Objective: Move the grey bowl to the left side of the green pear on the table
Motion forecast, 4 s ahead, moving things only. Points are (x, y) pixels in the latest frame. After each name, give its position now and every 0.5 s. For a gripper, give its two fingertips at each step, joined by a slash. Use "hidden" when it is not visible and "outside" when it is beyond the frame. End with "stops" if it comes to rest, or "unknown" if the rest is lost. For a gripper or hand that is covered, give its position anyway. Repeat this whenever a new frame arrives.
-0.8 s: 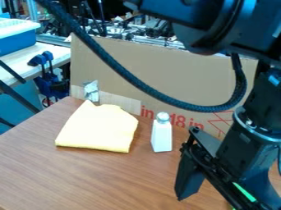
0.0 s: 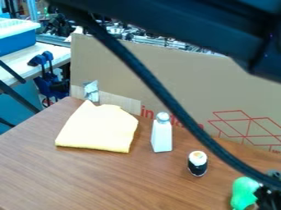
black robot gripper: outside outside outside outside outside outside (81, 207)/(122, 208) (69, 201)/(108, 208) (68, 190)/(105, 208)

